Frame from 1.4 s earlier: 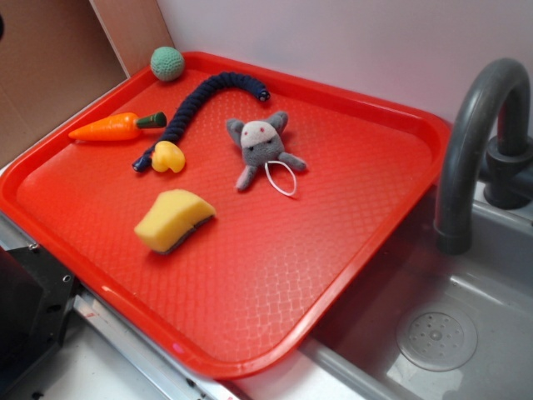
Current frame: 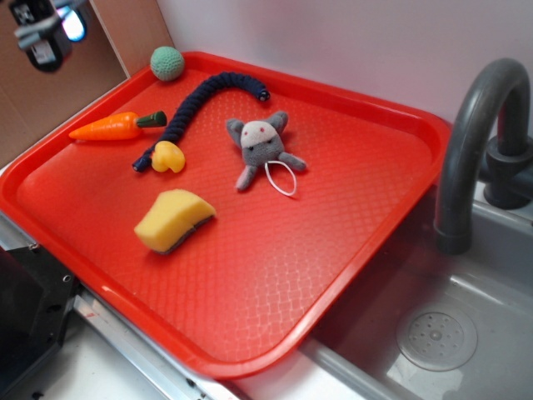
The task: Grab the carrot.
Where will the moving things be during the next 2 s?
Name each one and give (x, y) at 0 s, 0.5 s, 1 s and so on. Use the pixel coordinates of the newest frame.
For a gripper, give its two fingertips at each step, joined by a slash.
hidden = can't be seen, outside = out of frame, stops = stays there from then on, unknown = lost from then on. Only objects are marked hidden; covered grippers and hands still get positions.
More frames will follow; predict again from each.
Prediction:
orange toy carrot: (117, 127) (117, 127) (116, 127) (110, 119) (104, 111)
robot's right gripper: (83, 53)/(71, 77) (100, 87)/(97, 114) (107, 126)/(108, 154) (115, 137)/(119, 160) (113, 140)/(119, 157)

